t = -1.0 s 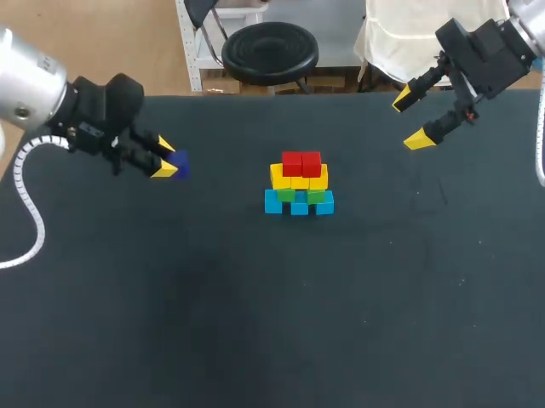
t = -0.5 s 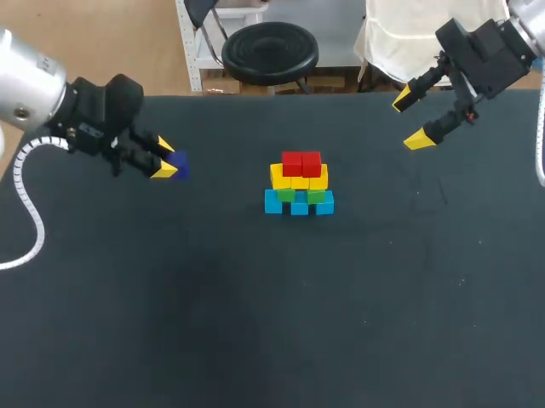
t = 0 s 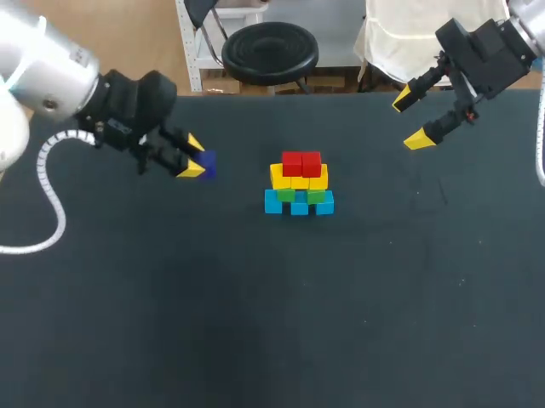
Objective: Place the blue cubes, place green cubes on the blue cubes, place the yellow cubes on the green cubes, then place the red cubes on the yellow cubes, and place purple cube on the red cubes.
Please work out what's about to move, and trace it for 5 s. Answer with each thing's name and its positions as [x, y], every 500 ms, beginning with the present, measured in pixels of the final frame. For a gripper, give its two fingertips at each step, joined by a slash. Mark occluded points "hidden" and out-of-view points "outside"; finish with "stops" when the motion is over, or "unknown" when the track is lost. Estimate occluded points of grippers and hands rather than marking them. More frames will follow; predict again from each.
purple cube: [204, 165] [238, 156] [246, 156] [253, 155] [281, 151] [291, 148] [296, 140] [297, 139] [297, 142] [297, 146] [300, 150]
robot's left gripper: [200, 155]/[200, 170] [234, 146]/[234, 161] [243, 145]/[243, 161] [245, 145]/[245, 160] [279, 139]/[278, 153] [290, 137]/[289, 150] [291, 129]/[292, 142] [293, 132]/[293, 144] [293, 136]/[294, 147] [294, 134]/[294, 146] [296, 142]/[296, 155]

